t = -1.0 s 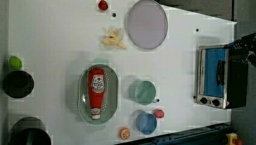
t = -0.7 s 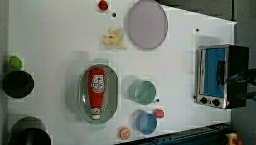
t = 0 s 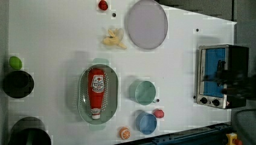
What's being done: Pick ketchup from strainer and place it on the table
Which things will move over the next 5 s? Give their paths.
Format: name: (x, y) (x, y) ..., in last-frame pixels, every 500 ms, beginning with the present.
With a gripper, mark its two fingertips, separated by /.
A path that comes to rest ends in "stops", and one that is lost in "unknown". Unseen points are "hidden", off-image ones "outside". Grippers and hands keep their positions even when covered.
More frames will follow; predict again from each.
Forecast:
red ketchup bottle: (96, 92) (96, 92) (96, 92) (96, 92) (96, 92) (96, 91) (95, 90) (111, 91) (138, 79) (175, 64) (184, 63)
black robot gripper: (203, 79)/(222, 91) (150, 87)/(172, 90) (113, 99)/(132, 101) (100, 99)/(116, 100) (94, 99)/(109, 100) (91, 93)/(104, 94) (89, 89)/(101, 90) (106, 91)/(117, 92) (132, 80)/(145, 82) (170, 62)/(181, 64) (180, 60)/(190, 62)

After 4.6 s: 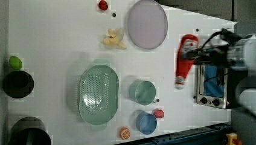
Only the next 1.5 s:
red ketchup bottle: (186, 59) (183, 65) (180, 70) (177, 76)
black robot gripper: (182, 56)/(193, 58) (179, 62)/(189, 63) (177, 67)/(186, 69) (174, 73)/(183, 74)

